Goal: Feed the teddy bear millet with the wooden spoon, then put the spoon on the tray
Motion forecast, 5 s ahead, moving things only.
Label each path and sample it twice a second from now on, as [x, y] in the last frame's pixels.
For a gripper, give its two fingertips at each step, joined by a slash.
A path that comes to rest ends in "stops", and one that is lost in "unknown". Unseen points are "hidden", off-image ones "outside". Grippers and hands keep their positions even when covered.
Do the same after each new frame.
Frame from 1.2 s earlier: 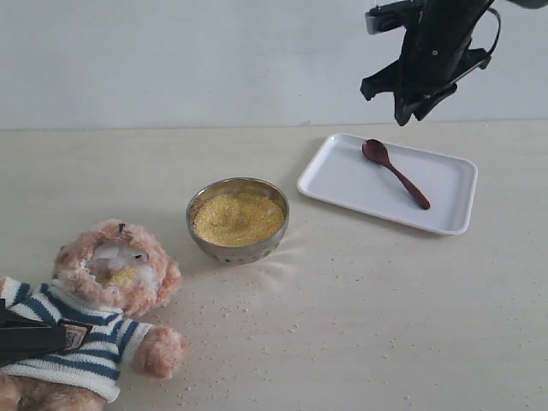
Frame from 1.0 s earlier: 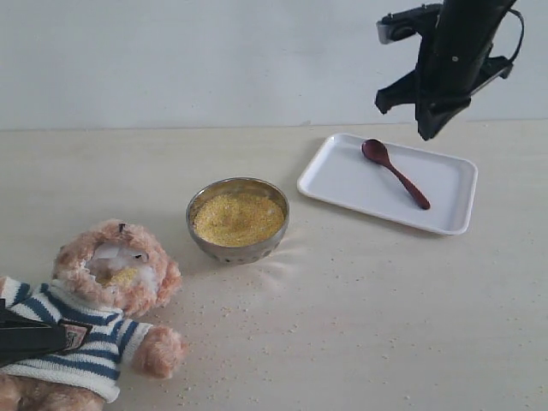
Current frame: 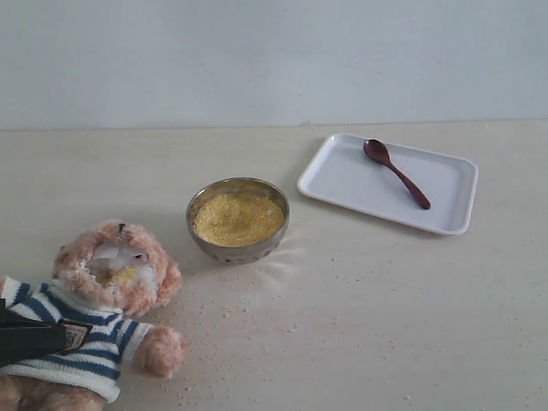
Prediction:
teddy bear in striped sweater: [86, 327] [86, 327] [86, 327] [86, 327] [87, 326] [86, 323] [76, 309] [73, 304] stops
robot's left gripper: [53, 349]/[69, 336] [53, 349]/[69, 336] [53, 349]/[69, 336] [53, 349]/[69, 336] [53, 349]/[69, 336] [58, 339]/[73, 331] [36, 318]/[54, 302] [28, 306]/[63, 264] outside outside outside

